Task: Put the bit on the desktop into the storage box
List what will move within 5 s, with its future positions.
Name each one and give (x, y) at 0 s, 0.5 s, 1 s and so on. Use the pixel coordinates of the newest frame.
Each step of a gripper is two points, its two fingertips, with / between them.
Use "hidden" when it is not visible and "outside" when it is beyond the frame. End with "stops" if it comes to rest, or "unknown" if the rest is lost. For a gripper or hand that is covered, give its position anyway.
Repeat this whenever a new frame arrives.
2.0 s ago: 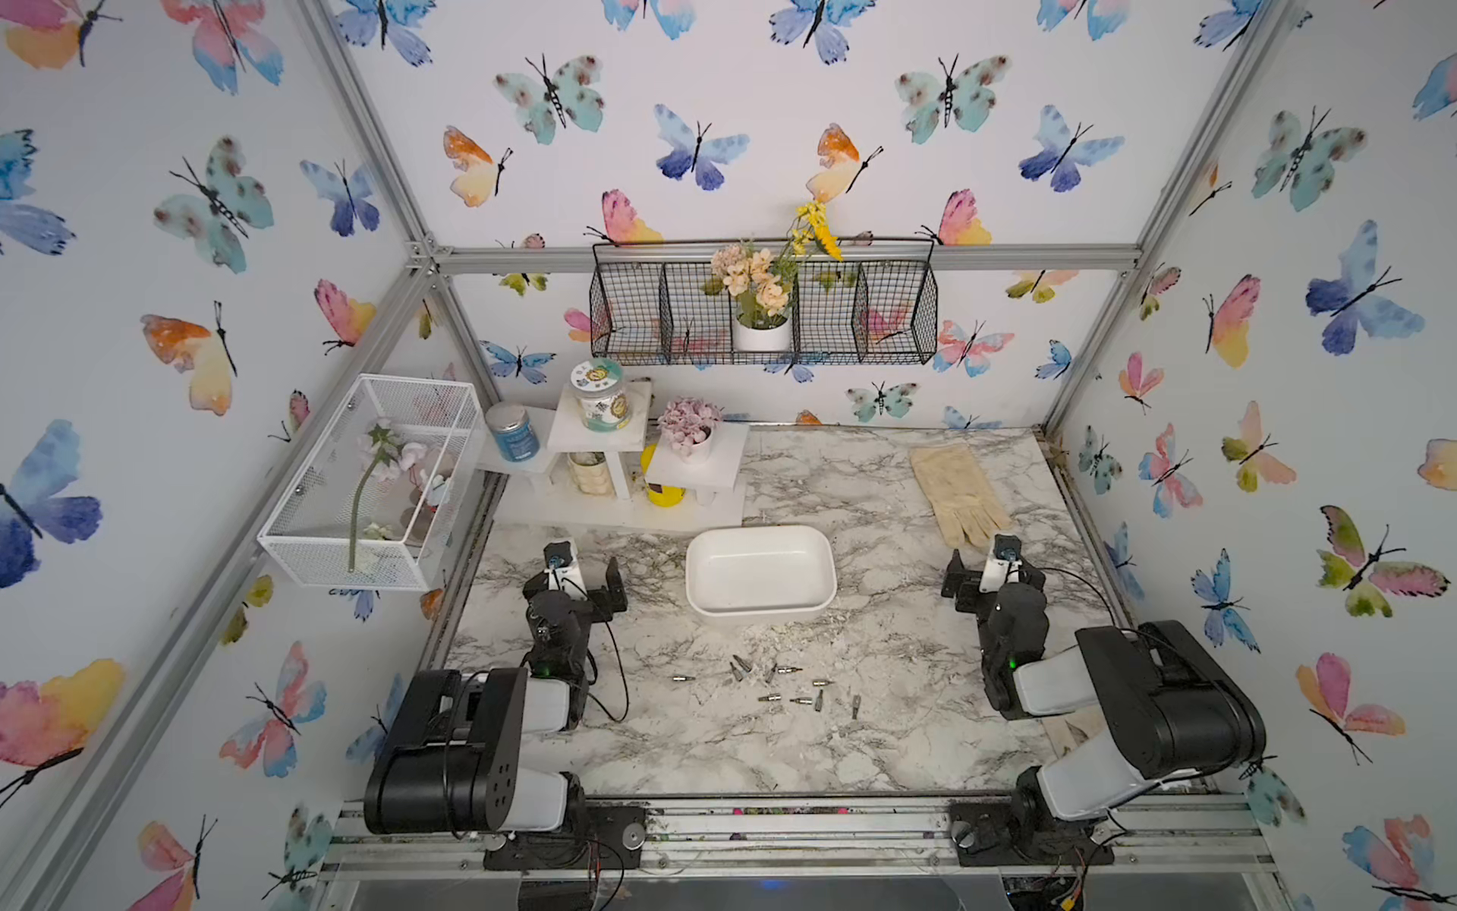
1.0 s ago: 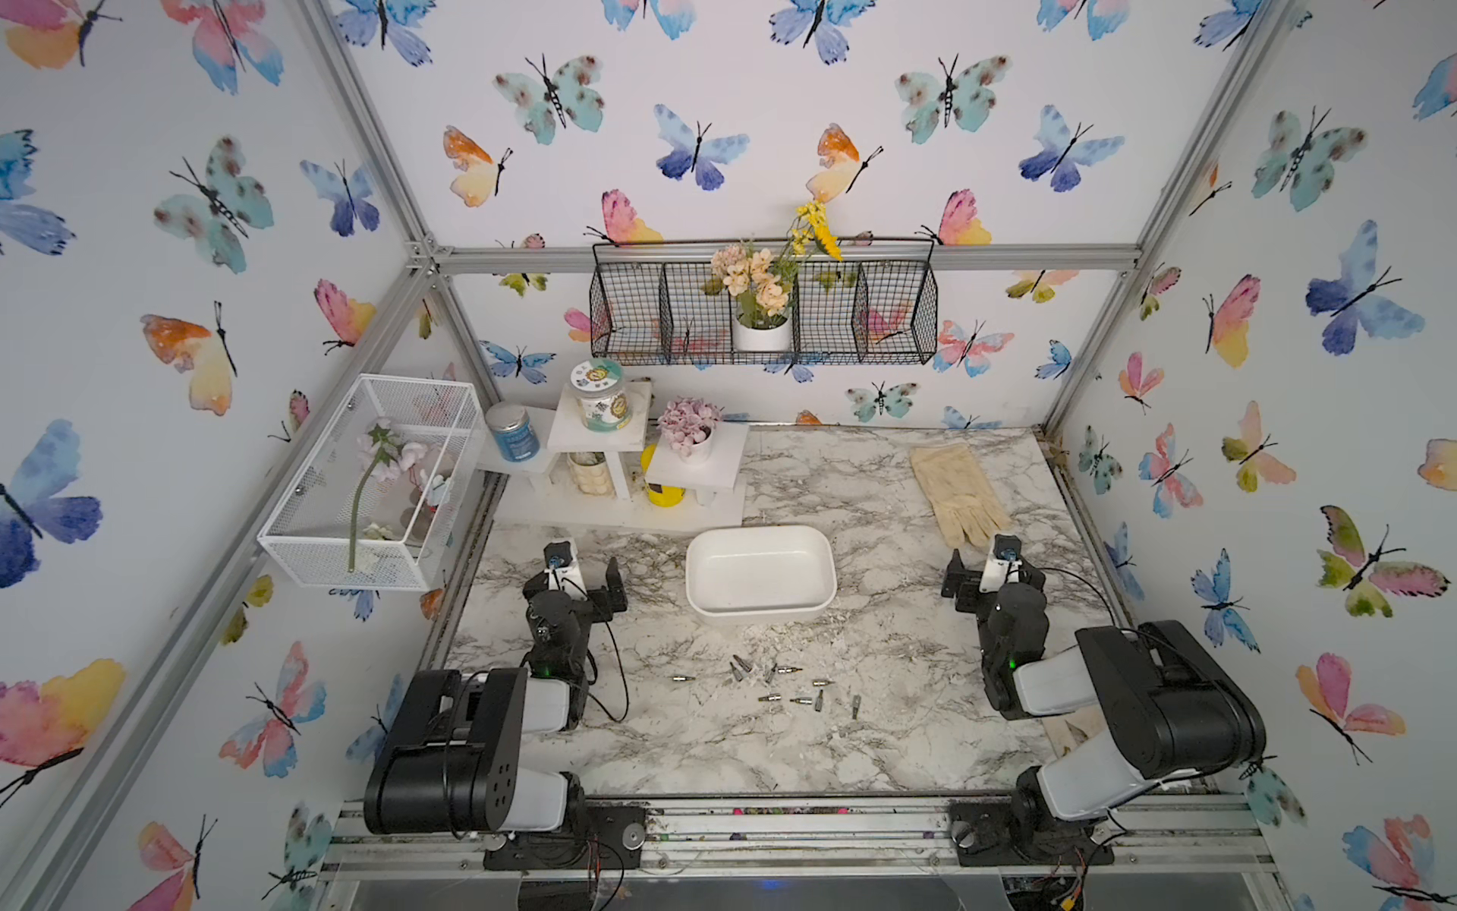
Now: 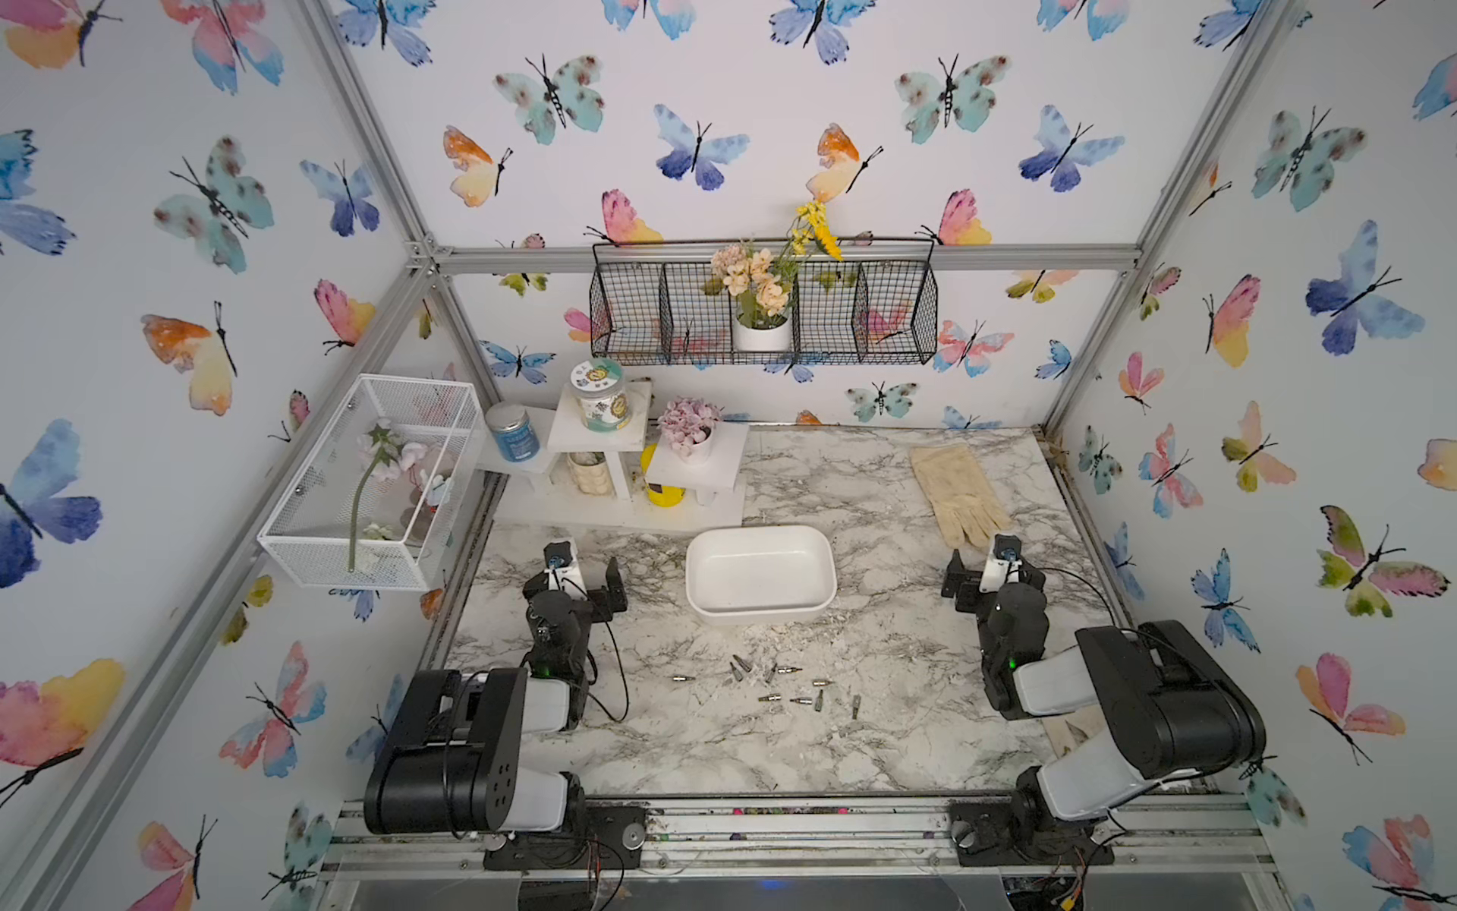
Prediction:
left gripper: (549, 560)/(615, 556) (531, 539)/(591, 523) (560, 546)/(615, 533) (632, 587)/(679, 582) stops
right gripper: (956, 549)/(1022, 558) (967, 504)/(1026, 520) (926, 524)/(981, 529) (845, 594)/(890, 589) (824, 656)/(862, 649) (840, 687)/(871, 682) (847, 703)/(870, 700) (848, 706)/(864, 705) (851, 706)/(861, 706) stops

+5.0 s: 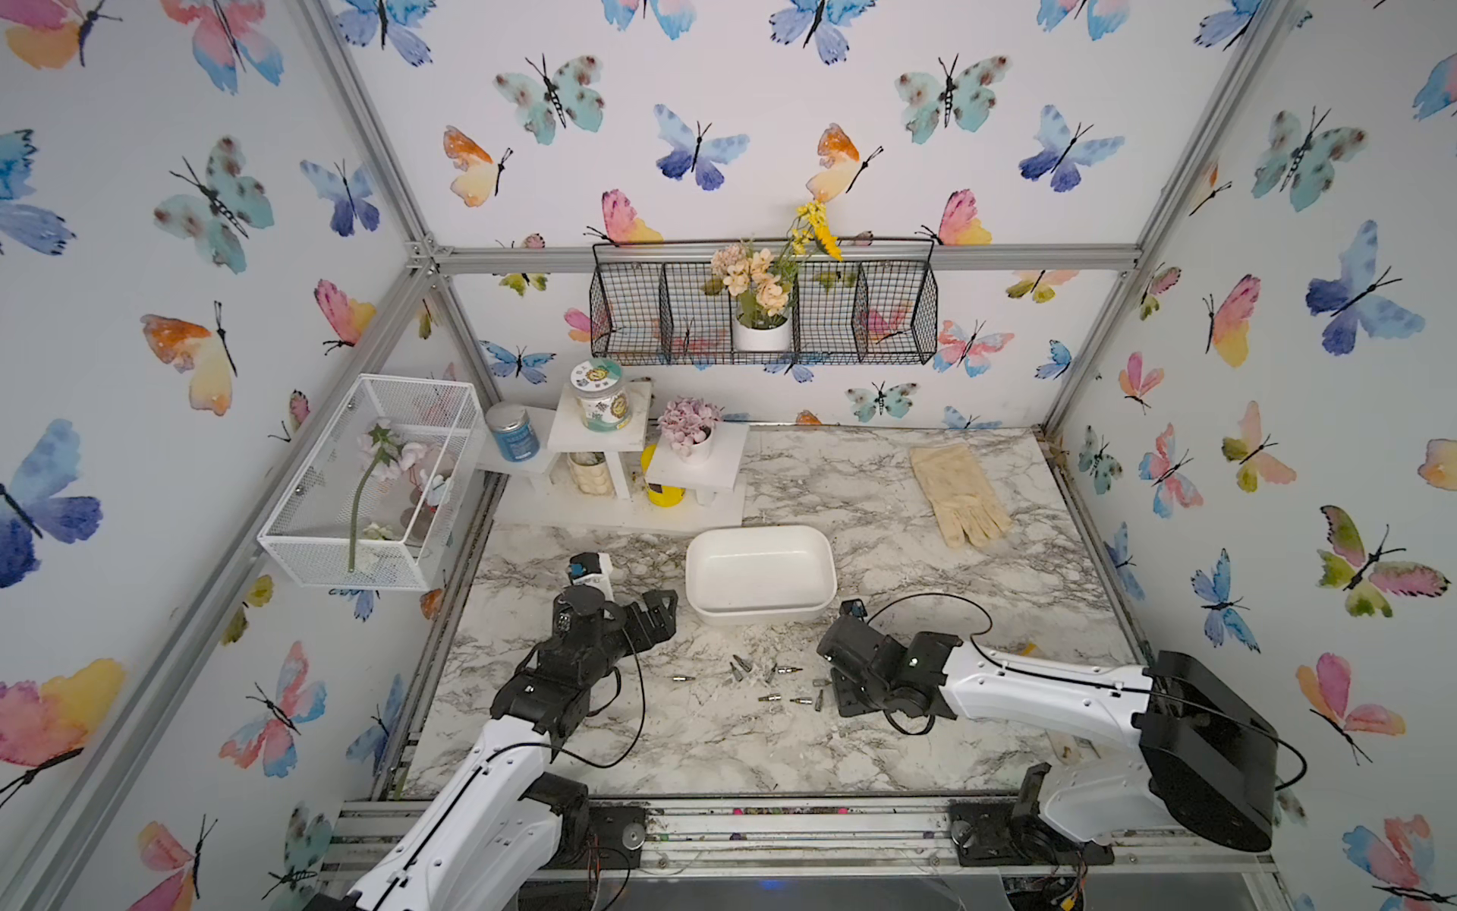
left gripper: (633, 597)/(676, 592) (633, 597)/(676, 594) (631, 601)/(676, 601) (637, 611)/(684, 613) (645, 620)/(691, 626) (658, 637)/(701, 647) (673, 658)/(713, 673) (682, 659)/(721, 672) (688, 654)/(727, 662) (690, 655)/(726, 659) (684, 661)/(715, 665)
right gripper: (845, 697)/(854, 697) (804, 620)/(813, 620) (781, 567)/(790, 567) (783, 565)/(797, 562) (791, 558)/(813, 553) (809, 571)/(839, 564) (833, 596)/(870, 589) (839, 601)/(877, 594) stops

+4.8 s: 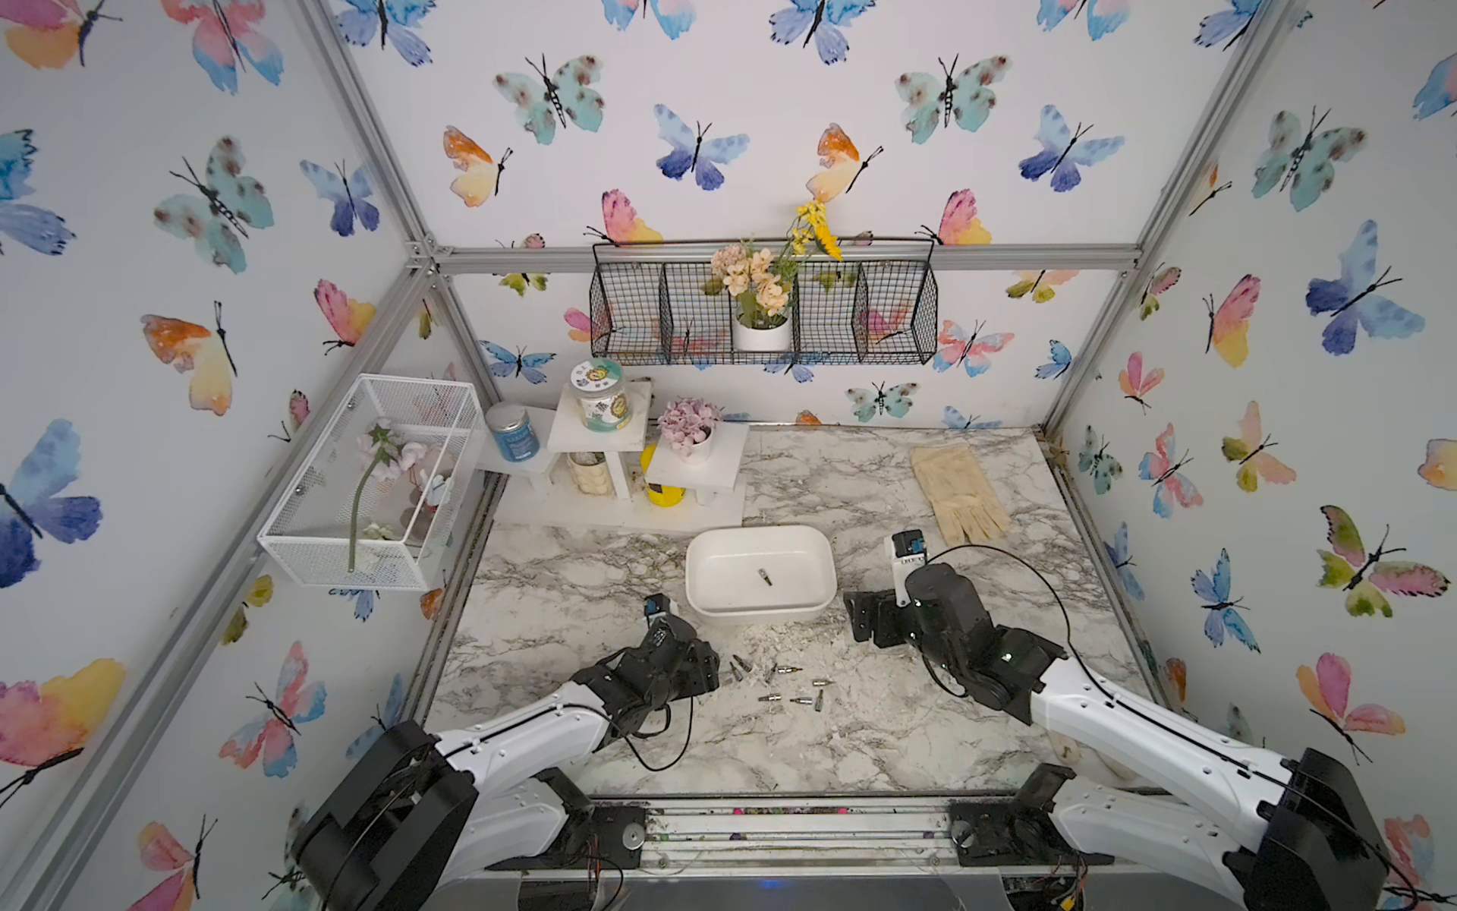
left gripper: (685, 658)/(717, 663) (682, 666)/(711, 669) (681, 672)/(703, 674) (682, 674)/(700, 675) (683, 676)/(696, 676) (683, 676)/(693, 676) (679, 679)/(688, 679) (683, 660)/(692, 660) (699, 616)/(708, 616) (715, 586)/(725, 586) (719, 579)/(736, 579)

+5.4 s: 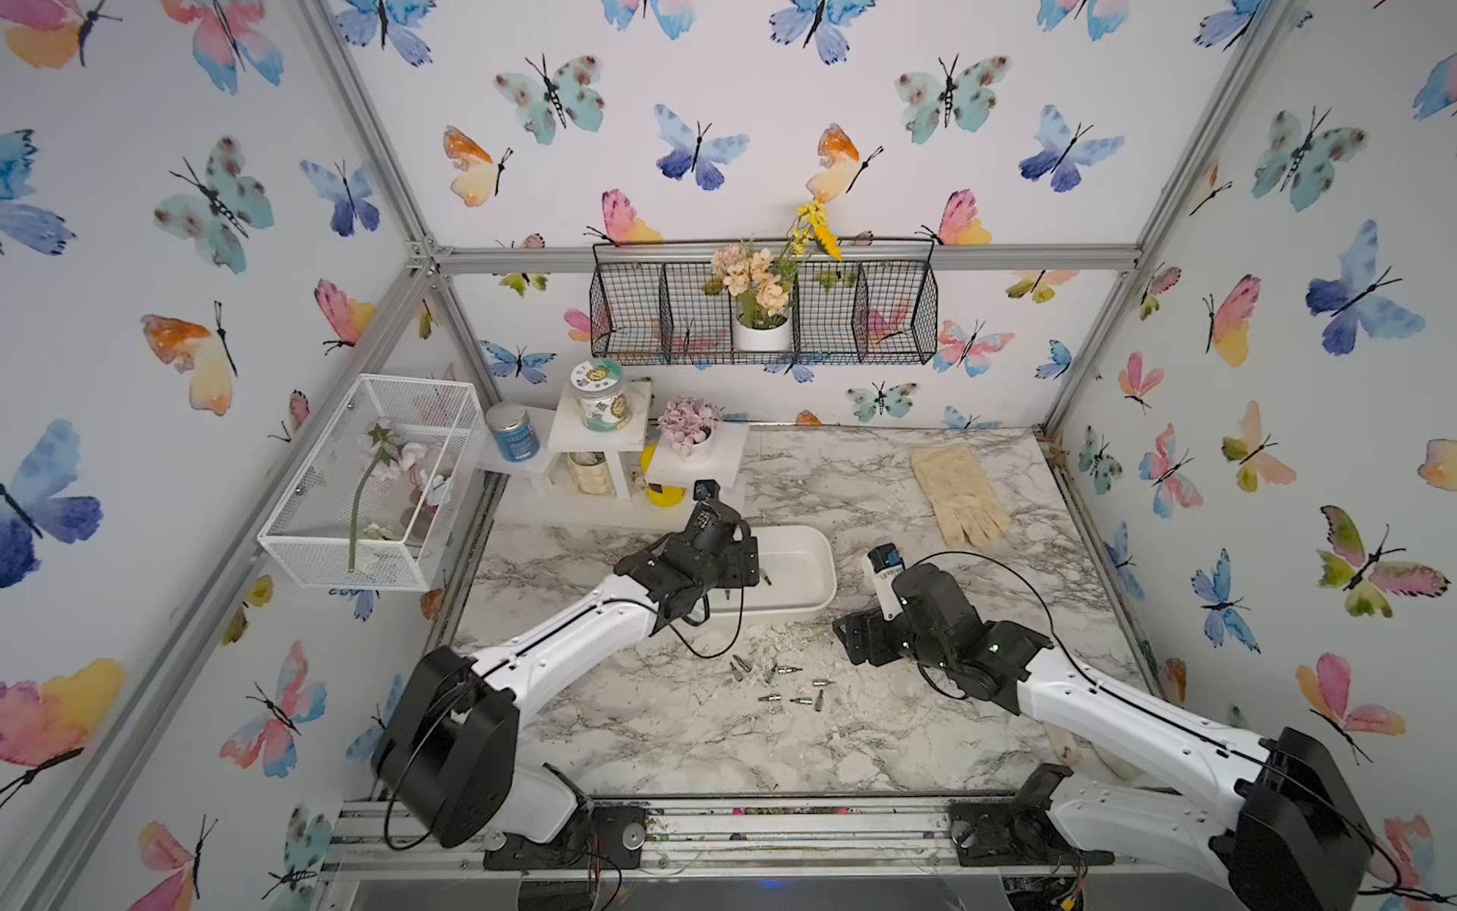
left gripper: (717, 563)/(747, 563) (680, 584)/(719, 584) (659, 607)/(702, 604) stops
right gripper: (833, 629)/(872, 617) (819, 656)/(850, 640) (798, 673)/(821, 657) (776, 679)/(796, 667) (779, 676)/(794, 665) (781, 674)/(792, 667) (783, 674)/(790, 667) (784, 675)/(791, 668) (784, 645)/(790, 639) (778, 583)/(785, 576) (774, 570)/(786, 561)

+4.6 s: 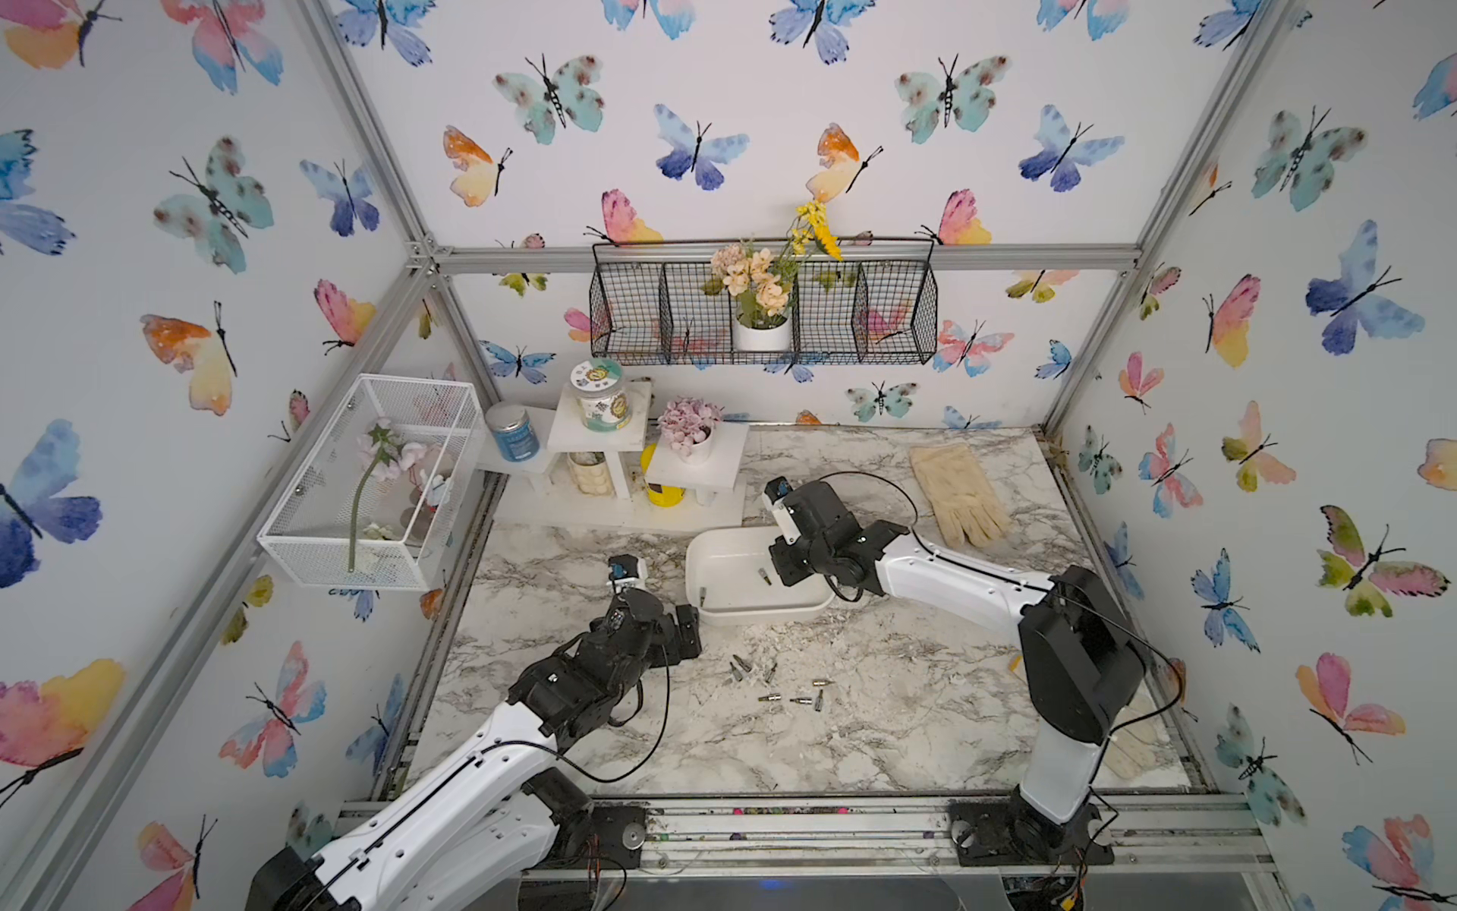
left gripper: (656, 610)/(697, 608) (660, 616)/(701, 615) (673, 629)/(712, 629) (703, 656)/(739, 658) (720, 674)/(749, 676) (725, 676)/(749, 679) (728, 674)/(748, 676) stops
right gripper: (776, 569)/(783, 563) (774, 571)/(787, 561) (785, 572)/(807, 562) (826, 572)/(858, 566) (847, 572)/(886, 569) stops

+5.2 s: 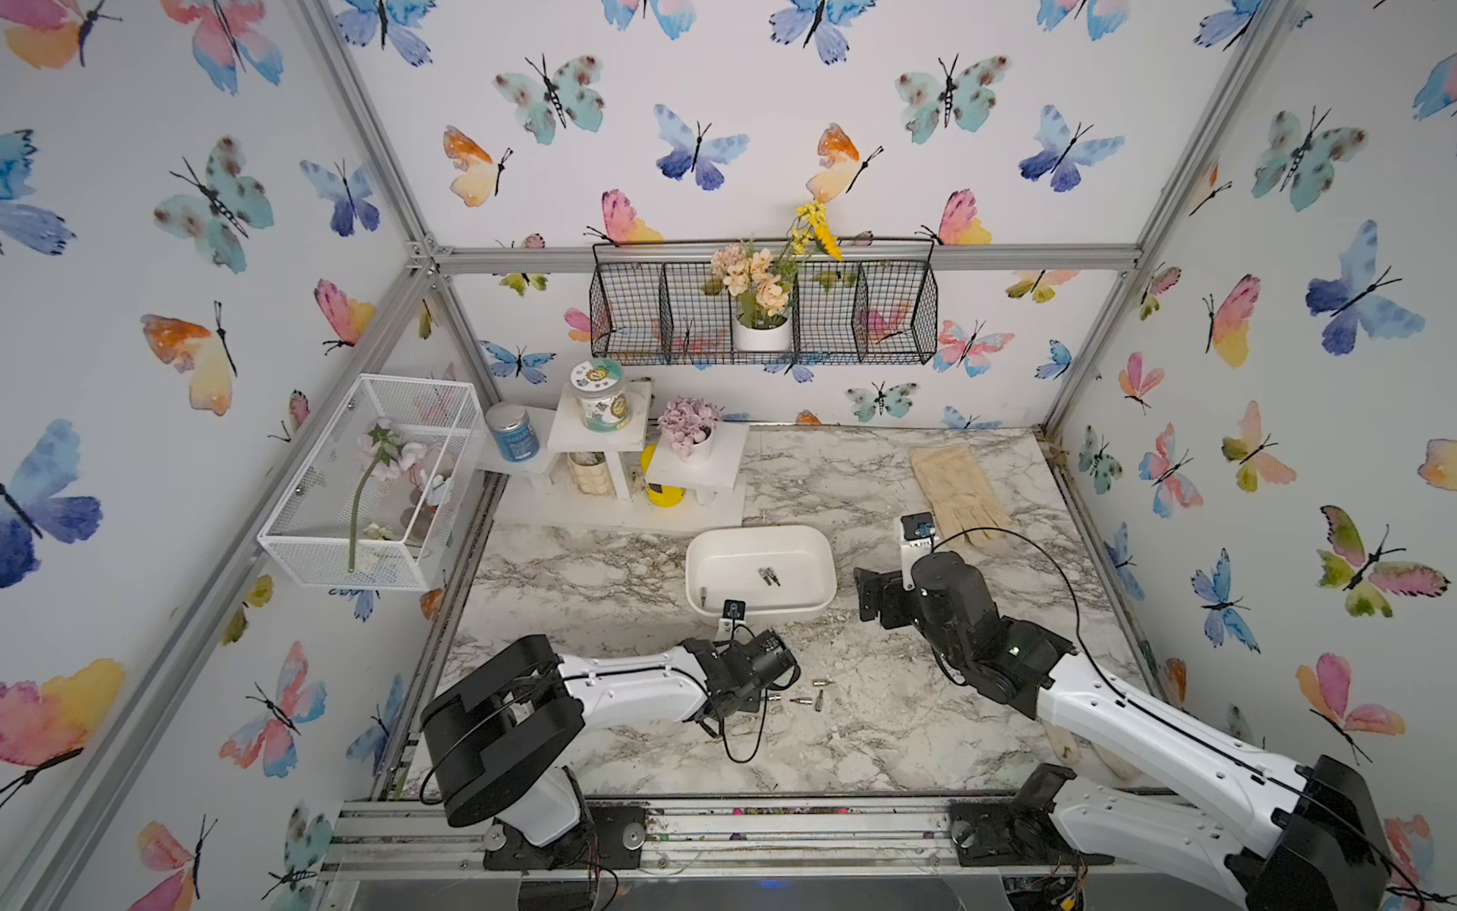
left gripper: (726, 676)/(735, 679) (716, 672)/(725, 674) (710, 632)/(720, 633) (719, 589)/(729, 589) (720, 584)/(735, 584) (706, 580)/(733, 580) (694, 607)/(730, 607) (710, 654)/(745, 656) (729, 664)/(757, 667) stops

